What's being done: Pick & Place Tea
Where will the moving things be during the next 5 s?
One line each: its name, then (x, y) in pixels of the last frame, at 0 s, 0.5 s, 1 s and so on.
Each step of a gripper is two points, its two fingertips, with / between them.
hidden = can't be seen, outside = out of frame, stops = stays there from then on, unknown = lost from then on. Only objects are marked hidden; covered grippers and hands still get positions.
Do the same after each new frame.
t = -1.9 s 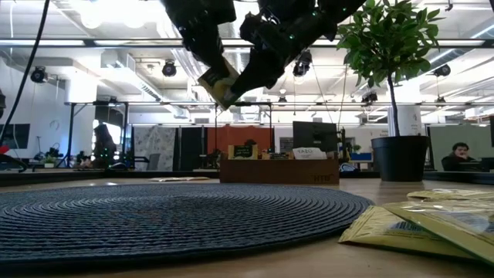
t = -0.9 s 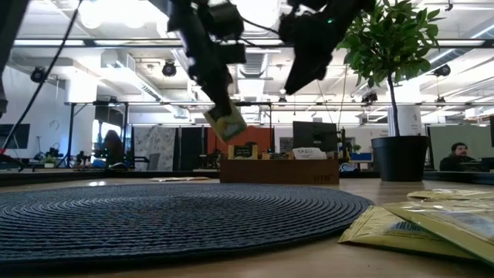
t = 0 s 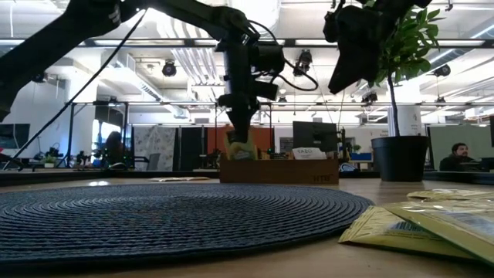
yellow tea packet with dark label: (241, 147) (239, 148) (243, 158) stops
robot's left gripper: (244, 140)/(244, 140) (242, 142)/(242, 142) (250, 145)/(249, 146) (247, 124)/(246, 126) (211, 112)/(214, 112) (208, 109)/(211, 104) (167, 119)/(173, 118) (160, 149)/(168, 147) (156, 179)/(162, 179) (156, 182)/(163, 181) (168, 142)/(175, 139)
robot's right gripper: (330, 90)/(331, 93) (330, 94)/(331, 97) (329, 93)/(330, 97) (329, 94)/(330, 96) (329, 95)/(330, 98) (353, 106)/(352, 110) (368, 115)/(367, 119) (347, 107)/(346, 112) (315, 93)/(317, 98) (308, 92)/(310, 97) (271, 113)/(273, 117)

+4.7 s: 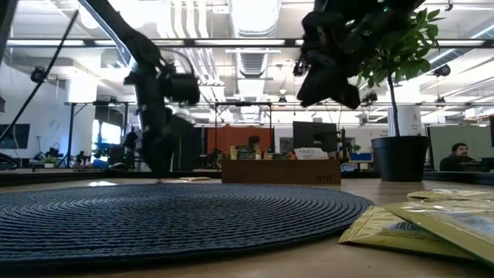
orange and yellow tea packet: (166, 181) (165, 181) (164, 181) (166, 181) (166, 181) (169, 181) (174, 181) (181, 182) (189, 182) (193, 182) (193, 182)
yellow tea packet with barcode: (409, 232) (409, 232) (409, 232) (409, 232) (409, 232) (409, 232) (409, 232) (409, 232) (409, 232) (409, 232) (423, 236)
robot's left gripper: (159, 177)/(166, 175) (160, 149)/(167, 148) (148, 180)/(156, 177) (149, 180)/(156, 177) (159, 177)/(167, 173) (161, 183)/(169, 178) (168, 179)/(175, 171) (166, 181)/(174, 175) (184, 178)/(191, 170) (192, 170)/(198, 162) (186, 175)/(192, 170)
robot's right gripper: (298, 100)/(301, 105) (240, 109)/(243, 113) (197, 122)/(200, 126) (185, 145)/(189, 148) (189, 161)/(193, 163) (187, 165)/(190, 166) (196, 178)/(199, 179) (197, 179)/(200, 180) (197, 179)/(200, 180) (196, 157)/(199, 158) (202, 174)/(205, 174)

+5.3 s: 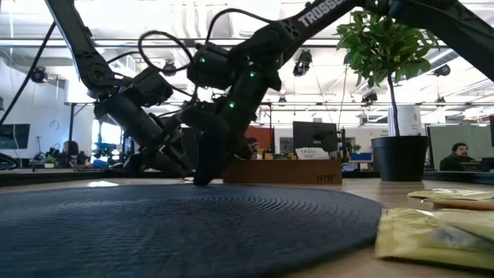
orange and yellow tea packet: (193, 182) (193, 182) (193, 181) (193, 181) (191, 178) (190, 176) (187, 165) (185, 148) (181, 152) (176, 170) (173, 181)
yellow tea packet with barcode: (434, 239) (440, 241) (447, 243) (454, 246) stops
robot's left gripper: (185, 177)/(191, 171) (191, 171)/(197, 165) (188, 180)/(195, 175) (188, 189)/(195, 182) (192, 182)/(199, 174) (193, 175)/(199, 166) (190, 160)/(196, 150) (189, 143)/(194, 133) (169, 133)/(173, 123) (164, 154)/(169, 146) (133, 174)/(140, 167)
robot's right gripper: (197, 187)/(201, 188) (192, 169)/(195, 169) (193, 180)/(196, 180) (198, 185)/(201, 185) (197, 187)/(200, 186) (195, 181)/(197, 180) (184, 170)/(187, 169) (186, 163)/(189, 163) (188, 129)/(191, 129) (185, 116)/(188, 117) (185, 151)/(190, 154)

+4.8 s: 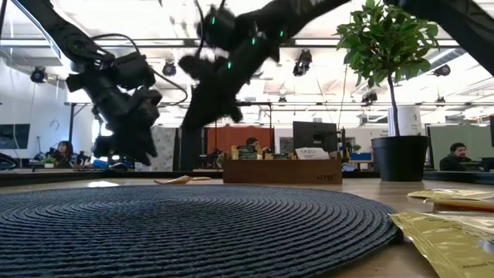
robot's left gripper: (149, 164)/(154, 158) (127, 174)/(136, 167) (129, 180)/(139, 171) (133, 180)/(143, 172) (137, 181)/(147, 173) (140, 182)/(149, 173) (141, 182)/(151, 174) (156, 178)/(165, 170) (152, 180)/(161, 171) (155, 177)/(164, 168) (158, 175)/(159, 174)
robot's right gripper: (184, 130)/(187, 132) (181, 151)/(188, 155) (180, 163)/(187, 166) (178, 171)/(184, 174) (173, 149)/(175, 149) (174, 174)/(178, 173) (180, 183)/(184, 182) (180, 184)/(183, 183) (183, 187)/(187, 186) (182, 187)/(186, 186) (180, 184)/(183, 183)

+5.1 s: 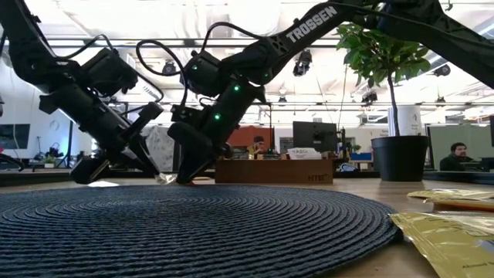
orange and yellow tea packet: (174, 179) (176, 175) (202, 122) (239, 119) (265, 129) (266, 128) (261, 112) (262, 105) (264, 99) (266, 96) (270, 95)
robot's left gripper: (158, 175)/(159, 174) (161, 168)/(161, 168) (194, 107)/(194, 107) (232, 110)/(232, 110) (259, 122)/(259, 122) (258, 113)/(258, 113) (253, 101)/(253, 101) (259, 91)/(259, 91) (256, 86)/(256, 86) (265, 82)/(265, 82) (265, 84)/(265, 83)
robot's right gripper: (178, 182)/(182, 182) (183, 150)/(186, 150) (232, 90)/(236, 90) (284, 92)/(287, 92) (322, 93)/(325, 93) (305, 104)/(307, 105) (277, 76)/(280, 80) (272, 84)/(276, 89) (271, 96)/(274, 99) stops

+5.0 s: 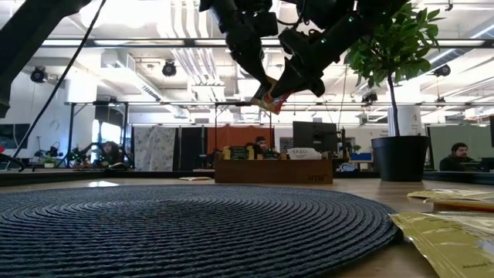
orange and yellow tea packet: (270, 95) (273, 102) (274, 102) (272, 97) (270, 90) (269, 86) (268, 84) (268, 86) (269, 101) (270, 143) (271, 157)
robot's left gripper: (265, 84)/(265, 83) (254, 86)/(254, 85) (250, 90)/(252, 84) (253, 90)/(254, 82) (252, 87)/(253, 79) (250, 92)/(251, 84) (255, 85)/(256, 77) (259, 82)/(259, 82) (258, 91)/(258, 91) (262, 136)/(262, 136) (263, 149)/(263, 149)
robot's right gripper: (271, 97)/(271, 97) (273, 109)/(273, 109) (272, 105)/(272, 105) (266, 93)/(266, 93) (266, 91)/(266, 91) (266, 89)/(266, 89) (266, 86)/(266, 86) (266, 88)/(266, 88) (269, 98)/(276, 109) (299, 98)/(308, 109) (303, 97)/(312, 106)

